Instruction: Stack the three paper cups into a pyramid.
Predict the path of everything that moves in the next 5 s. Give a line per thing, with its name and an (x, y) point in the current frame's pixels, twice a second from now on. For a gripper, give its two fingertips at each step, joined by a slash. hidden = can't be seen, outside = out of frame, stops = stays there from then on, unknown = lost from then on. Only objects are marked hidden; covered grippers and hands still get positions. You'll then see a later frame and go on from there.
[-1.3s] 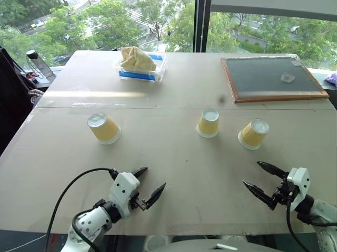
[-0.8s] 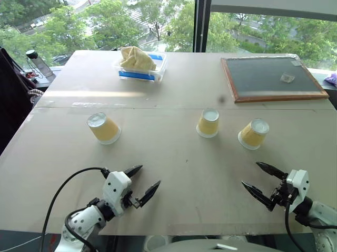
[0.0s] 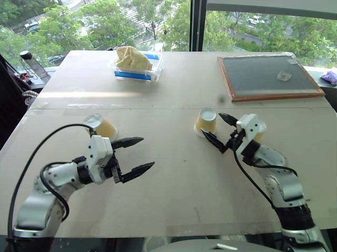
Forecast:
yellow paper cup: (207, 123) (205, 124) (193, 131) (189, 135) stops
yellow paper cup: (252, 133) (252, 133) (252, 133) (252, 133) (252, 133) (251, 133) (231, 131) (219, 133) (215, 135) stops
left gripper: (144, 139)/(155, 162) (139, 130)/(148, 155) (134, 132)/(143, 156) (144, 130)/(151, 155) (166, 123)/(170, 151) (172, 120)/(175, 149) (166, 127)/(172, 154) (161, 129)/(168, 155) (155, 126)/(166, 151) (126, 125)/(145, 141) (87, 125)/(117, 129)
right gripper: (201, 129)/(219, 113) (193, 121)/(211, 110) (179, 130)/(195, 114) (197, 126)/(215, 107) (232, 124)/(256, 112) (240, 125)/(262, 120) (222, 125)/(241, 118) (209, 128)/(226, 120) (209, 134)/(226, 123) (221, 152)/(236, 131) (234, 169)/(242, 138)

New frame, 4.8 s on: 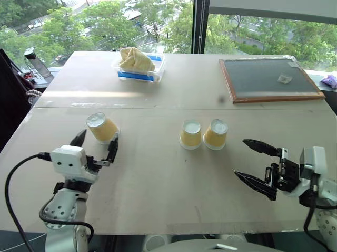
yellow paper cup: (104, 129) (104, 129) (116, 116) (129, 101) (143, 86) (182, 98) (202, 109) (209, 114) (210, 116) stops
left gripper: (86, 129)/(117, 134) (87, 120)/(115, 122) (102, 103)/(126, 108) (118, 84)/(139, 91) (135, 65)/(152, 74) (185, 76)/(193, 91) (211, 88)/(215, 106) (219, 94)/(222, 112) (221, 96)/(223, 114) (222, 98)/(224, 117) (215, 91)/(219, 117)
right gripper: (234, 171)/(242, 140) (234, 165)/(243, 134) (234, 164)/(244, 134) (235, 163)/(246, 134) (236, 162)/(248, 134) (246, 163)/(262, 137) (254, 164)/(275, 138) (261, 170)/(281, 144) (270, 178)/(289, 150) (277, 184)/(295, 155) (278, 187)/(296, 157)

